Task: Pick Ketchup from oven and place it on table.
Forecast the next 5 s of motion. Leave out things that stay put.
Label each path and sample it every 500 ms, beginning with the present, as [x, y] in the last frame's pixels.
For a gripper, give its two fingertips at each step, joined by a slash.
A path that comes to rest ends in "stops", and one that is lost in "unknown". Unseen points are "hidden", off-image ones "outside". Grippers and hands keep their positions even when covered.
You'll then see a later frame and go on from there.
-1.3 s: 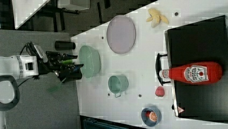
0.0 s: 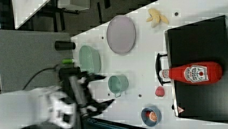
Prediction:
red ketchup bottle: [194, 73] [194, 73] [193, 74] [192, 76] [193, 73] [195, 70] [138, 63] [73, 56] [94, 66] [118, 77] [129, 80]
black robot gripper: [106, 77]/[115, 100] [147, 70]/[153, 95] [175, 64]/[179, 91] [186, 63]/[189, 89] [189, 61]/[191, 86] [191, 60]/[193, 81] [133, 56]/[140, 74] [67, 52]/[79, 68] [90, 62]/[99, 75] [116, 73]/[123, 83] [118, 71]/[125, 82]

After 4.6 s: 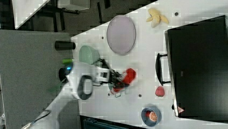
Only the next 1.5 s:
red ketchup bottle: [125, 79] [130, 80] [134, 81] [137, 81]
black robot gripper: [123, 76]/[129, 85] [116, 70]/[123, 80] [109, 64]/[117, 75] [105, 60]/[113, 73]

